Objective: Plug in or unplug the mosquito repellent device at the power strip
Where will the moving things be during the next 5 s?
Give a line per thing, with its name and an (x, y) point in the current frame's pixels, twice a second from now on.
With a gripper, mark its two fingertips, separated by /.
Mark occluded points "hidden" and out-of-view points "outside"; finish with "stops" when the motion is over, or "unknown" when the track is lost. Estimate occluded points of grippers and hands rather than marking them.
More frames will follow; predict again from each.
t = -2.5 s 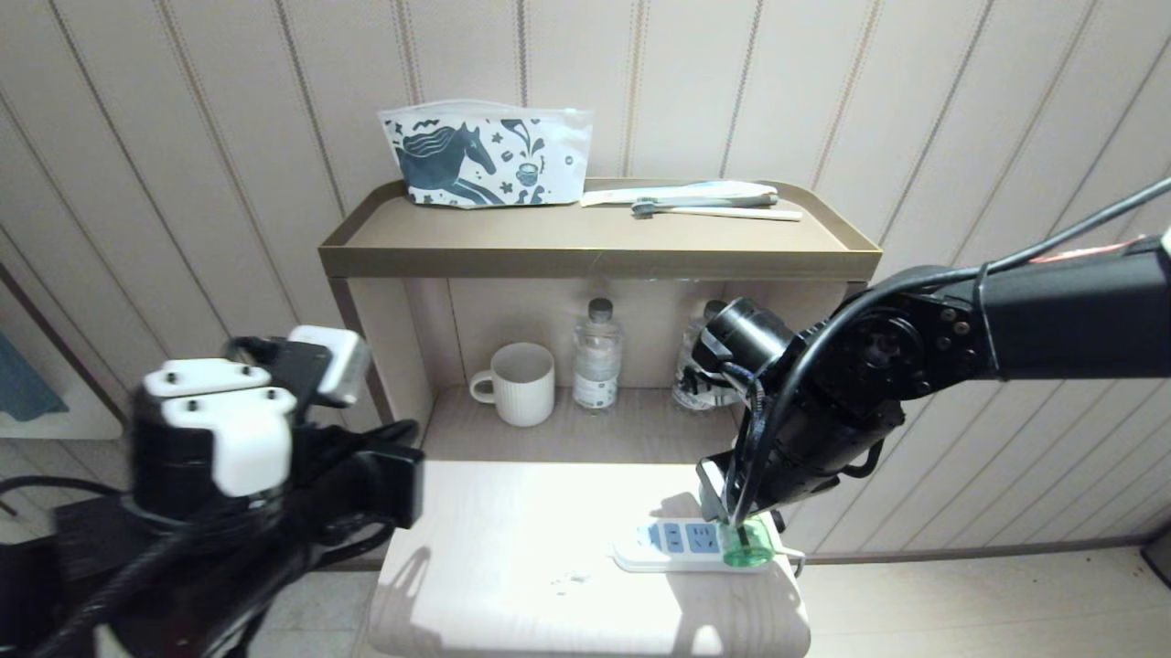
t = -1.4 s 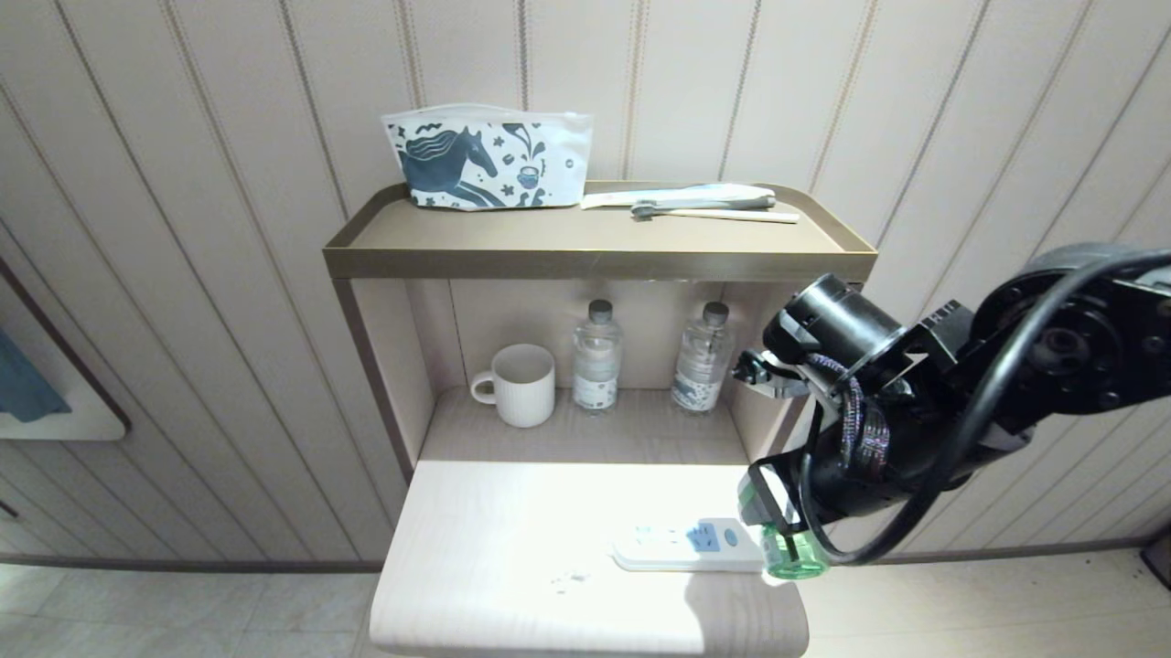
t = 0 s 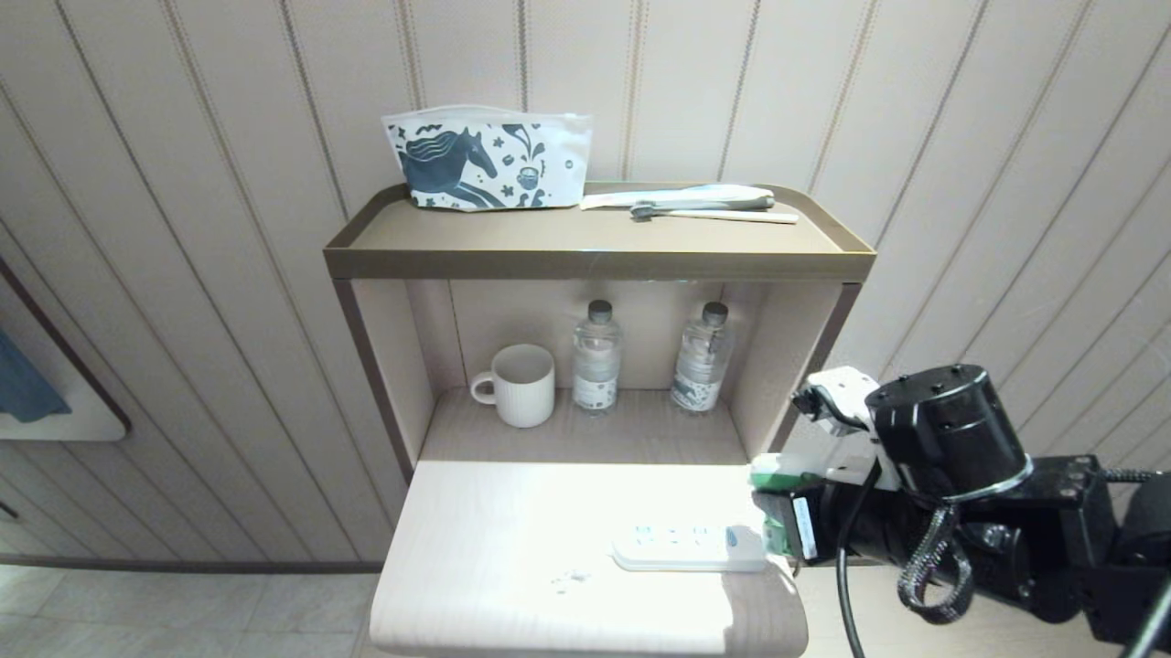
green mosquito repellent device: (779, 503) (761, 497) (745, 492) hidden hidden hidden hidden hidden hidden hidden hidden
right gripper: (754, 497)/(783, 479) (734, 493)/(770, 476) (714, 489)/(756, 473) (692, 482)/(733, 470) (670, 475)/(710, 466) (655, 476)/(694, 469) (653, 480)/(692, 473) (648, 471)/(687, 463) (645, 465)/(683, 458) stops

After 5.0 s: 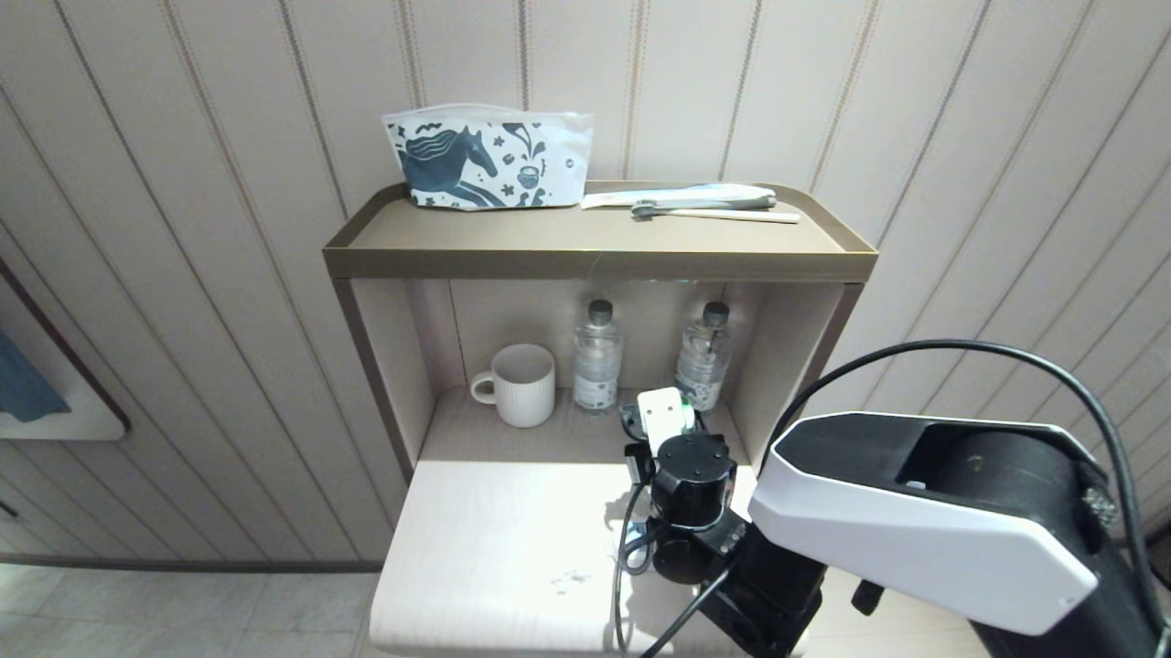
right gripper: (642, 462)/(681, 455) (647, 457)/(686, 450) (653, 449)/(694, 441) (658, 440)/(703, 433) (667, 440)/(712, 433) (675, 440)/(721, 433) (675, 444)/(721, 437) (672, 449)/(719, 442) (670, 453)/(717, 446) stops

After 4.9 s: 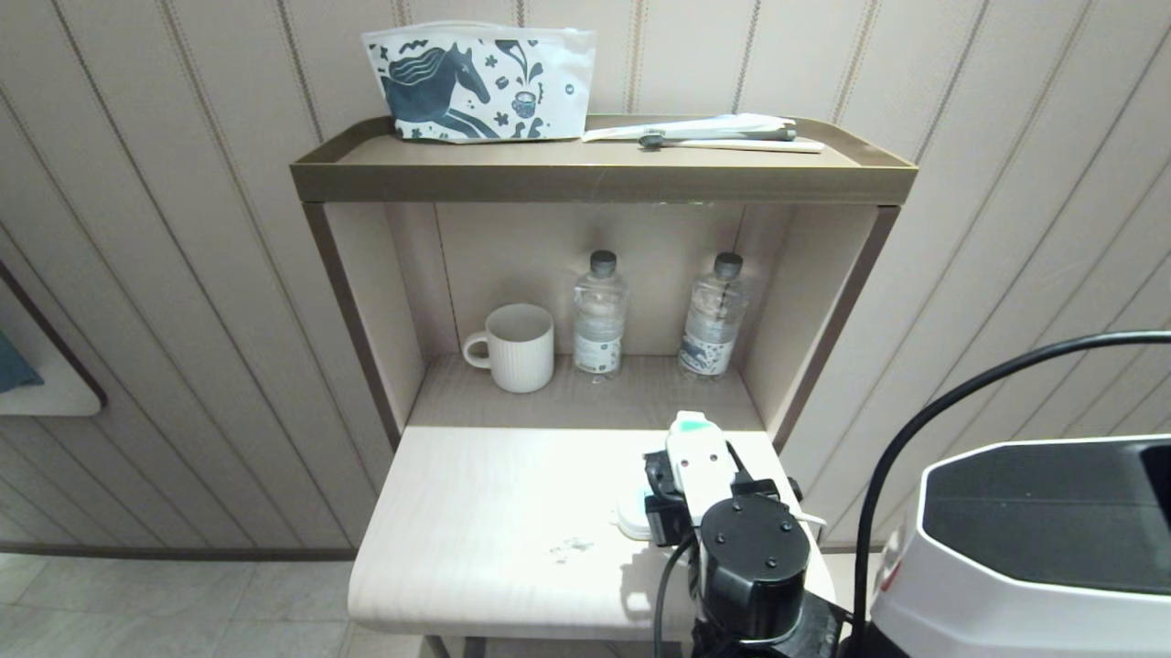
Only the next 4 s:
green mosquito repellent device: (692, 453) (668, 440) (636, 435) stops
right gripper: (668, 455)/(717, 448) (651, 460)/(734, 448) (651, 453)/(745, 441) (701, 399)/(815, 388) (836, 378)/(961, 375) outside outside outside outside

